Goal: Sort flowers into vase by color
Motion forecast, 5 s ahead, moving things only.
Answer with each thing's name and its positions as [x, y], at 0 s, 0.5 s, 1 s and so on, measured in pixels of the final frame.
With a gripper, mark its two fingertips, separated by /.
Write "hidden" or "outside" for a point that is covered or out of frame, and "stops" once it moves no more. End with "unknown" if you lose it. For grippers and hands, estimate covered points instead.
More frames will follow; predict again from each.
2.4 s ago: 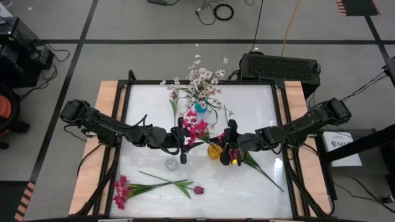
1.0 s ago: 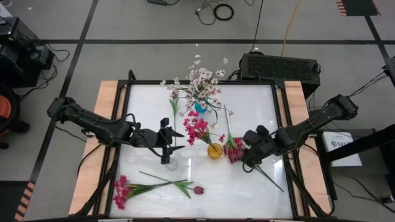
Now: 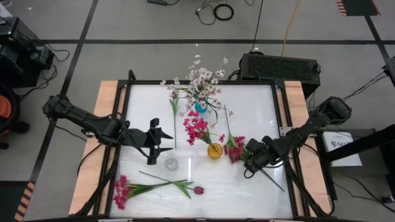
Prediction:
pink flower bunch: [246, 159] [249, 157] [254, 147] [268, 163] [262, 154] [257, 142] [255, 120] [252, 102] [226, 122] [219, 137] [210, 140]
dark red tulip: [230, 139] [231, 139] [232, 131] [241, 153] [231, 142] [225, 135] stops
robot's left gripper: [173, 138]/[172, 148] [172, 138]/[172, 148] [172, 138]/[172, 148] [174, 137]/[173, 148] [175, 137]/[174, 148] [175, 137]/[174, 148] [176, 137]/[176, 147] [180, 138]/[179, 150] [191, 149]/[188, 161] [194, 146]/[193, 158] [194, 148]/[192, 160]
robot's right gripper: [250, 157]/[254, 152] [252, 155]/[252, 155] [256, 145]/[256, 145] [269, 160]/[269, 160] [260, 144]/[260, 144] [259, 141]/[259, 141] [260, 114]/[260, 114] [255, 107]/[256, 106] [228, 123]/[228, 122] [209, 139]/[209, 138] [199, 137]/[199, 136]

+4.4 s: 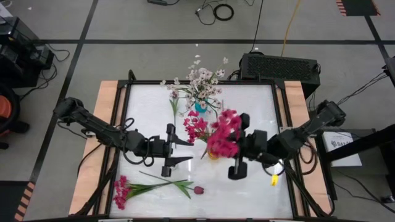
pink flower bunch: [222, 136] [210, 140] [209, 140] [207, 140] [217, 178] [213, 154] [213, 161] [216, 161] [217, 158] [218, 155] [232, 151]
robot's left gripper: [194, 145]/[193, 158] [194, 148]/[192, 160] [194, 149]/[193, 157] [191, 150]/[191, 152] [184, 154]/[183, 156] [175, 151]/[175, 152] [179, 157]/[179, 158] [183, 153]/[183, 154] [185, 153]/[185, 154] [185, 152]/[184, 155] [178, 141]/[177, 156]
robot's right gripper: [212, 136]/[212, 135] [200, 138]/[200, 137] [198, 136]/[199, 135] [196, 137]/[197, 134] [194, 160]/[196, 148] [202, 166]/[204, 147] [192, 166]/[193, 147] [194, 168]/[193, 148] [191, 161]/[191, 150] [191, 155]/[191, 154] [205, 151]/[205, 149]

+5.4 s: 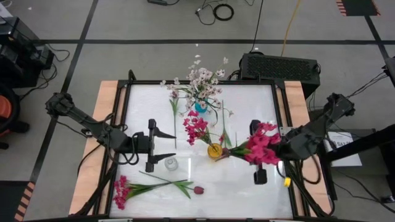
pink flower bunch: [252, 147] [248, 142] [245, 136] [239, 133] [233, 135] [230, 141] [232, 143] [233, 144] stops
robot's left gripper: [177, 138]/[176, 154] [177, 138]/[176, 154] [177, 138]/[176, 154] [177, 138]/[176, 154] [177, 138]/[176, 154] [177, 139]/[176, 155] [177, 139]/[176, 154] [177, 139]/[176, 155] [177, 140]/[176, 155] [173, 152]/[170, 168] [167, 178]/[162, 193]
robot's right gripper: [228, 152]/[228, 151] [227, 141]/[227, 140] [226, 138]/[226, 138] [222, 137]/[222, 136] [218, 139]/[219, 138] [216, 146]/[218, 139] [222, 149]/[225, 136] [230, 155]/[232, 141] [235, 153]/[238, 140] [241, 149]/[246, 136] [243, 150]/[248, 137]

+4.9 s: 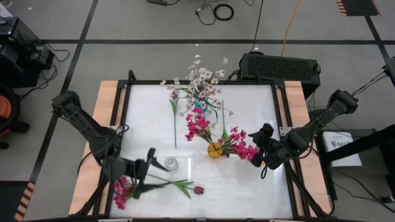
pink flower bunch: [137, 190] [137, 190] [137, 190] [137, 190] [137, 190] [132, 190] [127, 187] [119, 177] [116, 182] [123, 180] [140, 173]
dark red tulip: [180, 185] [180, 185] [180, 185] [180, 185] [180, 185] [179, 193] [179, 197] [183, 190] stops
clear glass vase: [171, 164] [171, 164] [171, 164] [171, 164] [171, 164] [171, 164] [170, 162] [168, 152] [168, 149] stops
robot's left gripper: [170, 172]/[165, 187] [155, 187]/[150, 201] [148, 184]/[148, 197] [150, 182]/[150, 194] [150, 185]/[150, 189] [146, 191]/[146, 192] [144, 182]/[144, 183] [130, 170]/[130, 171] [122, 183]/[121, 184] [141, 181]/[141, 182] [159, 168]/[159, 169]
robot's right gripper: [243, 148]/[248, 136] [243, 150]/[248, 139] [244, 153]/[248, 142] [244, 154]/[249, 143] [244, 152]/[248, 143] [243, 144]/[247, 135] [246, 137]/[249, 129] [244, 141]/[246, 133] [244, 142]/[246, 134] [244, 140]/[246, 130] [227, 163]/[229, 151]

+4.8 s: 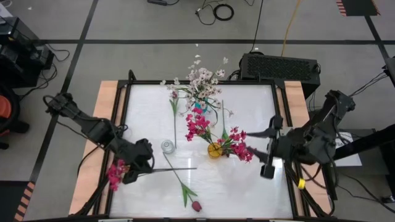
pink flower bunch: [135, 172] [149, 175] [154, 179] [154, 180] [153, 182] [153, 183] [161, 170] [177, 148] [196, 126] [172, 132] [179, 126]
robot's left gripper: [151, 170]/[151, 171] [162, 171]/[162, 172] [168, 176]/[168, 177] [167, 178]/[167, 179] [167, 179]/[167, 180] [167, 176]/[164, 184] [156, 154]/[147, 169] [155, 135]/[149, 152] [172, 151]/[166, 168] [192, 160]/[188, 178] [181, 145]/[180, 162]
robot's right gripper: [241, 147]/[244, 136] [204, 180]/[206, 170] [187, 182]/[187, 173] [186, 177]/[186, 169] [187, 174]/[187, 173] [187, 175]/[187, 175] [200, 172]/[200, 172] [235, 159]/[235, 159] [237, 148]/[237, 148] [217, 150]/[218, 150] [230, 143]/[230, 143]

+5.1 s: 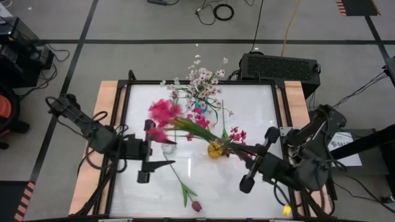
pink flower bunch: [182, 125] [162, 143] [151, 146] [146, 148] [152, 144] [169, 132] [191, 138] [204, 144] [209, 142] [211, 139] [215, 145]
robot's left gripper: [177, 145]/[176, 162] [178, 154]/[178, 174] [176, 142]/[174, 164] [182, 138]/[181, 155] [182, 151]/[182, 152] [198, 133]/[198, 134] [208, 141]/[208, 142] [215, 145]/[215, 145] [217, 143]/[217, 143] [218, 141]/[218, 142] [217, 139]/[219, 147]
robot's right gripper: [231, 144]/[231, 144] [217, 150]/[217, 150] [206, 149]/[206, 149] [203, 149]/[203, 148] [203, 150]/[203, 148] [229, 156]/[233, 144] [243, 163]/[246, 153] [247, 169]/[249, 160] stops

